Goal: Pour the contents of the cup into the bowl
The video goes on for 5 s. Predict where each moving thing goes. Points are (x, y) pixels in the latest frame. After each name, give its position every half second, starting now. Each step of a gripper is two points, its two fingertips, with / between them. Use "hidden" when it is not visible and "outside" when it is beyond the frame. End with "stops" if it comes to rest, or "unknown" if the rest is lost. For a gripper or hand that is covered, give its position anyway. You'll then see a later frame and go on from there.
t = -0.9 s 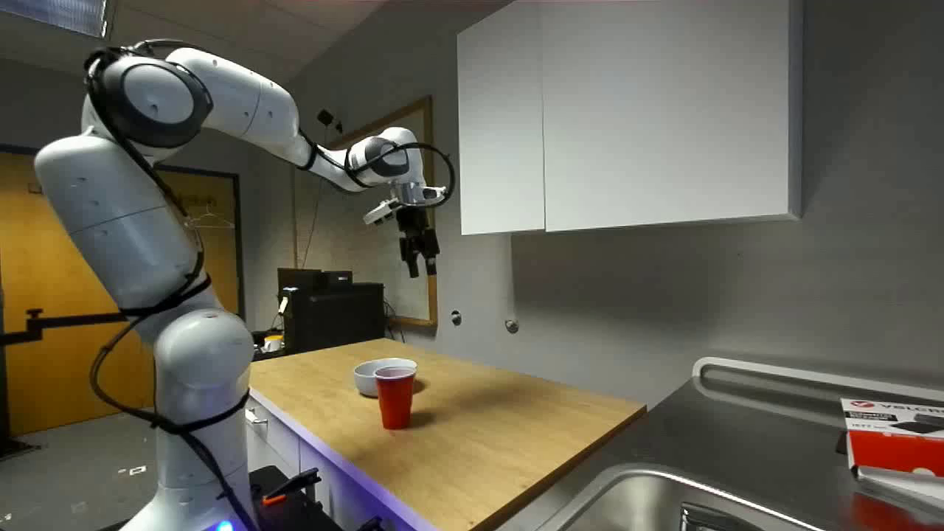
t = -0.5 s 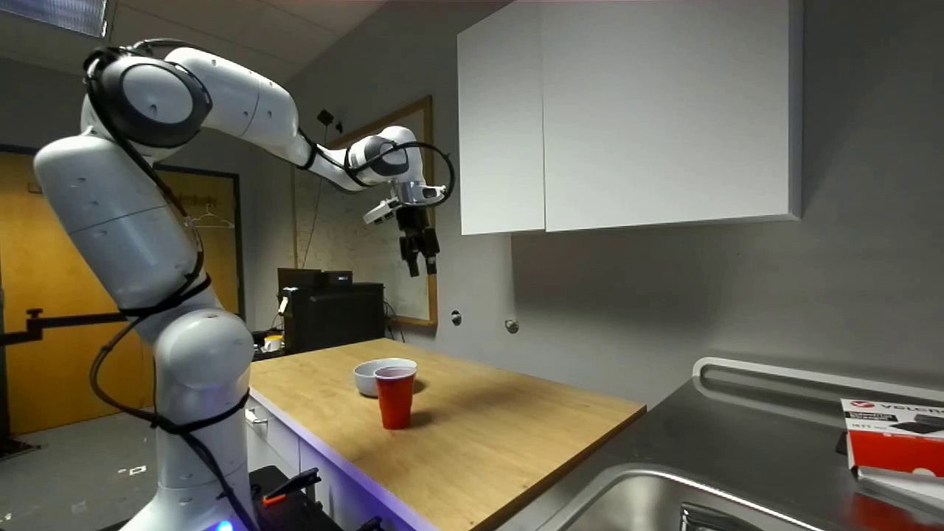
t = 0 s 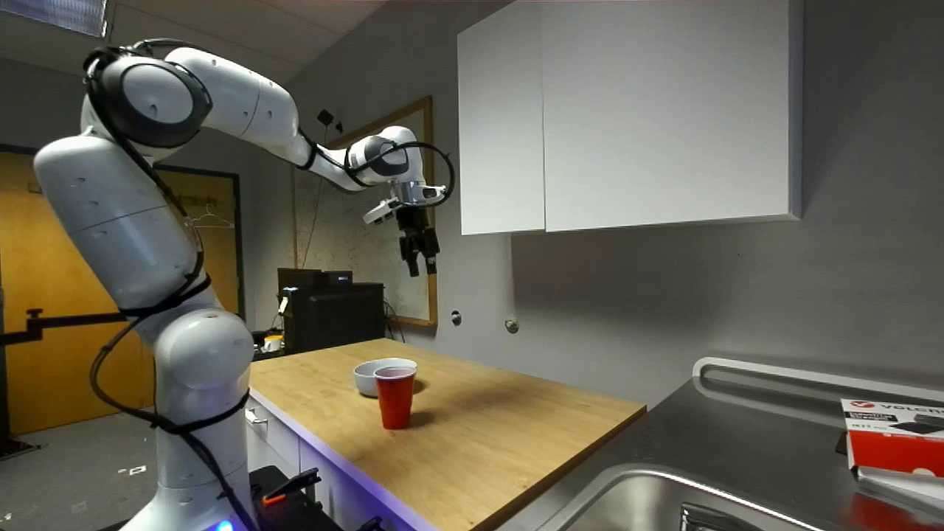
red plastic cup: (395, 397) (395, 397) (395, 397) (395, 397) (398, 396) (407, 393) (415, 390) (427, 366) (420, 314) (426, 302) (424, 322)
gripper: (433, 271)/(416, 274) (435, 284)/(419, 285) (429, 320)/(416, 316) (417, 361)/(409, 350) (410, 393)/(406, 378) (409, 406)/(408, 396) (414, 398)/(414, 397) (428, 366)/(428, 365) (423, 299)/(422, 300) (422, 281)/(422, 282) (429, 304)/(429, 305)

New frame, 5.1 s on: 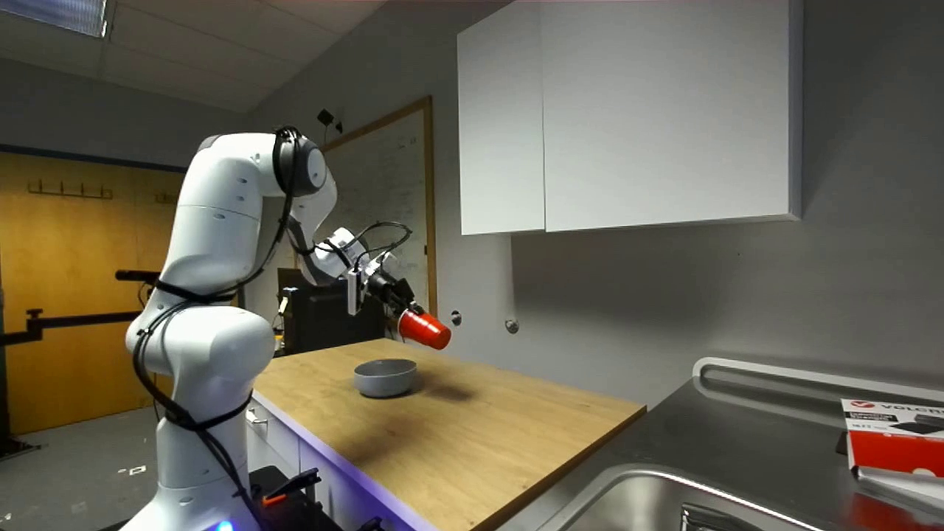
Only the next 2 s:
red plastic cup: (423, 329) (409, 326) (411, 323) (416, 311) (416, 303)
gripper: (422, 310)/(422, 311) (400, 310)/(400, 312) (402, 308)/(402, 309) (404, 296)/(405, 297) (403, 289)/(404, 290)

